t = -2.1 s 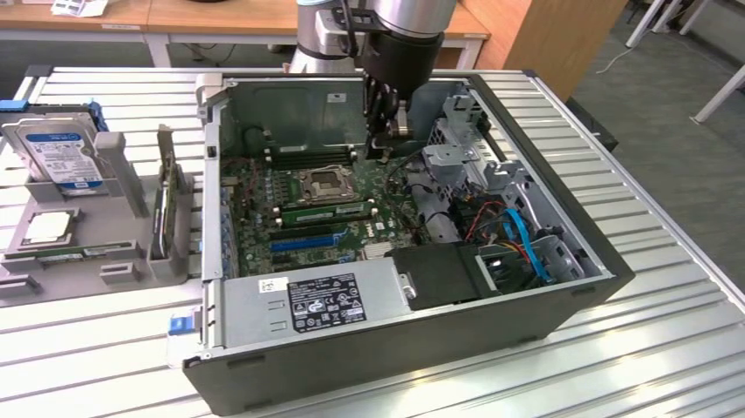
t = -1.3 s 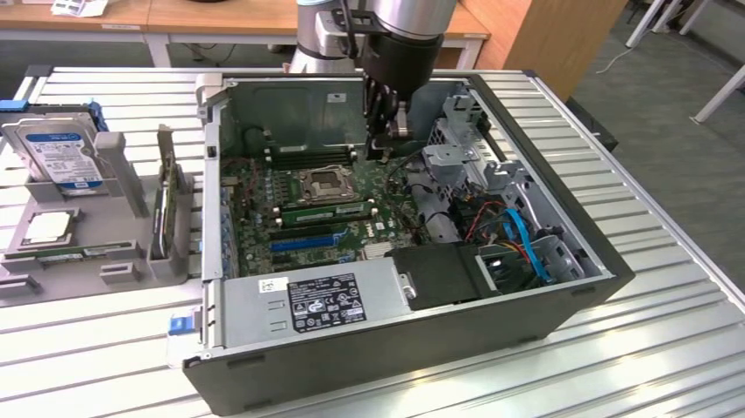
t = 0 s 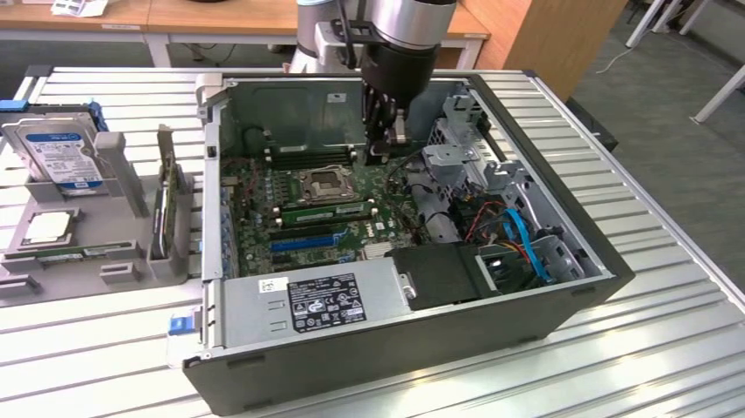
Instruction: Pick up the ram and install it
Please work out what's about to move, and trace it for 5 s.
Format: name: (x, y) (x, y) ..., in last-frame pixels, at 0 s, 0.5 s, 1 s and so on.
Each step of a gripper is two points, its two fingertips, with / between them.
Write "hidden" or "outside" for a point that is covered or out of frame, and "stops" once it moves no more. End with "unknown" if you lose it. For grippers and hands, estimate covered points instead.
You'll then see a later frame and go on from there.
black robot gripper: (374, 165)/(372, 160) (373, 167)/(372, 162) (372, 168)/(371, 164) (372, 170)/(371, 165) (371, 172)/(370, 167) (371, 173)/(370, 168) (371, 174)/(370, 169) (370, 174)/(369, 170) (370, 175)/(369, 171) (364, 176)/(363, 171) (359, 176)/(358, 172)

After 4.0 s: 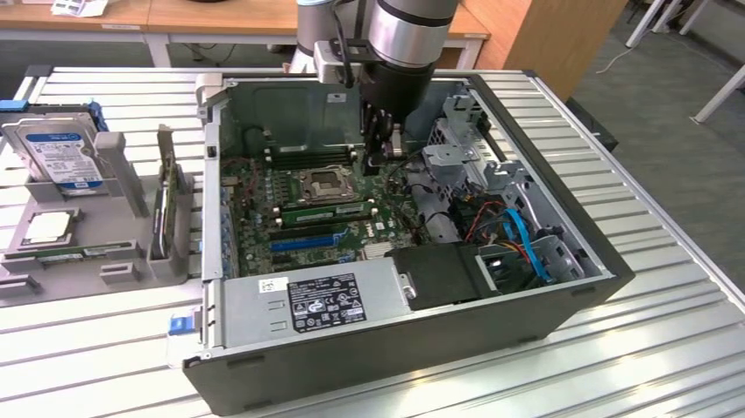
black robot gripper: (370, 175)/(369, 171) (364, 176)/(363, 171) (359, 176)/(358, 172) (353, 177)/(352, 172) (347, 177)/(347, 173) (345, 178)/(345, 173) (345, 178)/(345, 173) (346, 178)/(346, 173) (351, 177)/(350, 172) (356, 177)/(355, 172) (362, 176)/(361, 172)

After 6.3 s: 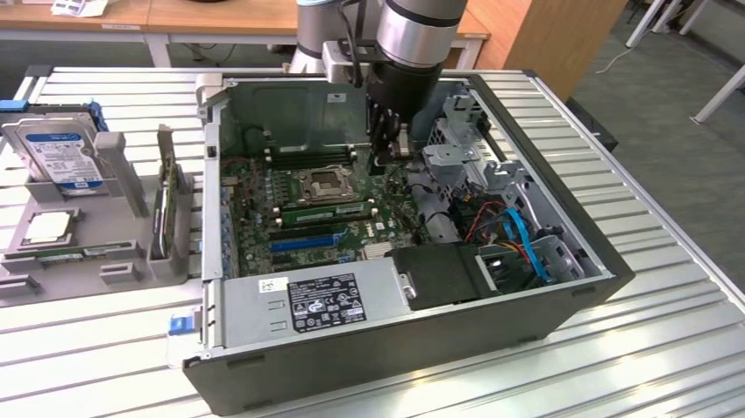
black robot gripper: (376, 175)/(375, 171) (376, 176)/(375, 172) (376, 178)/(375, 173) (376, 179)/(375, 174) (375, 181)/(374, 176) (375, 183)/(373, 178) (374, 184)/(373, 180) (374, 186)/(372, 181) stops

